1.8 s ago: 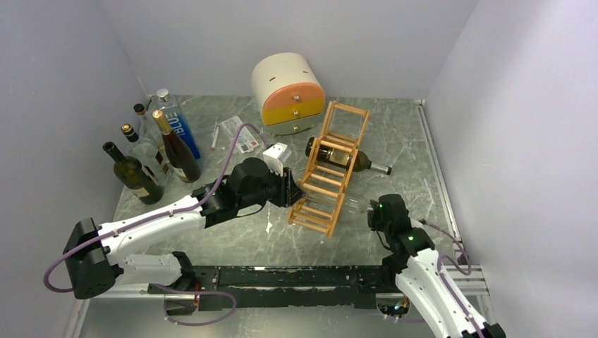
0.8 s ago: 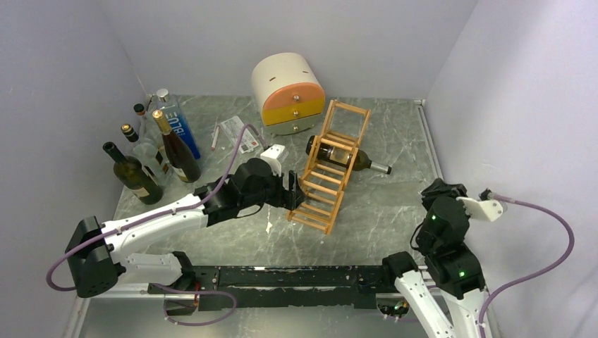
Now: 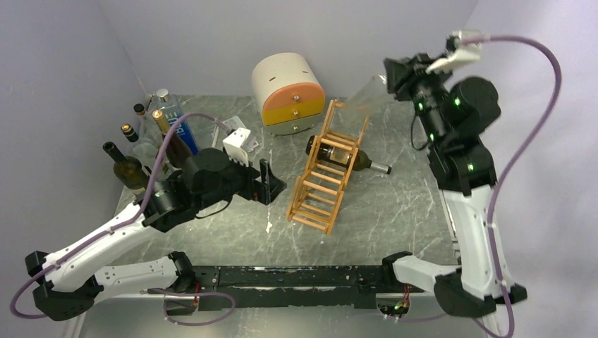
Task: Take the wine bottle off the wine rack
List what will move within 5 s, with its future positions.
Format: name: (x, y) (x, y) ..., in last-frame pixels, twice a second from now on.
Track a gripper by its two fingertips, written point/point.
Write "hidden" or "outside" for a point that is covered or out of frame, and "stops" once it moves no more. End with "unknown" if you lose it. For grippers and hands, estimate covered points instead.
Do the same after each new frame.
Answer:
clear glass bottle: (361, 102) (271, 119) (256, 134) (252, 138) (227, 177) (185, 185) (168, 183) (168, 181) (167, 178) stops
robot's left gripper: (261, 173)/(285, 183) (252, 133)/(280, 145) (225, 132)/(257, 142) (235, 131)/(257, 139) (218, 153)/(237, 158) (170, 164)/(188, 158) (148, 171)/(164, 160) (152, 169)/(167, 159) (147, 172)/(172, 155) (149, 167)/(174, 151) (144, 160)/(171, 144)
robot's right gripper: (388, 60)/(398, 60) (257, 94)/(264, 90) (234, 112)/(241, 107) (231, 115)/(238, 109) (228, 115)/(254, 102) (287, 101)/(313, 93) (292, 117)/(318, 110) (299, 121)/(324, 114) (302, 125)/(329, 118) (305, 124)/(331, 117) (313, 126)/(342, 120)

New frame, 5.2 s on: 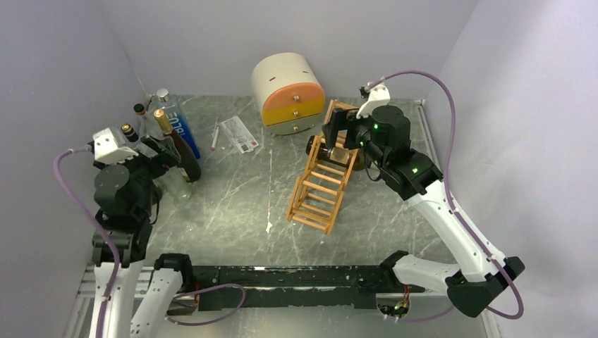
dark labelled wine bottle: (345, 157) (345, 157) (345, 157) (345, 157) (355, 162) (382, 169) (413, 159) (396, 155) (400, 156) stops
robot's left gripper: (141, 150)/(170, 137) (222, 128)/(244, 136) (276, 168)/(291, 182) (300, 191)/(312, 199) (300, 191)/(304, 193) (299, 191)/(303, 192) (293, 190)/(312, 195) (287, 189)/(312, 198) (268, 180)/(293, 192) (245, 169)/(273, 181) (238, 158)/(267, 170)
robot's right gripper: (324, 126)/(354, 122) (389, 131)/(412, 146) (380, 150)/(387, 174) (372, 157)/(371, 175) (380, 167)/(377, 174) (417, 184)/(414, 191) (440, 148)/(444, 155) (410, 126)/(418, 129) (406, 130)/(414, 132) (406, 132)/(414, 134) (406, 124)/(428, 128)

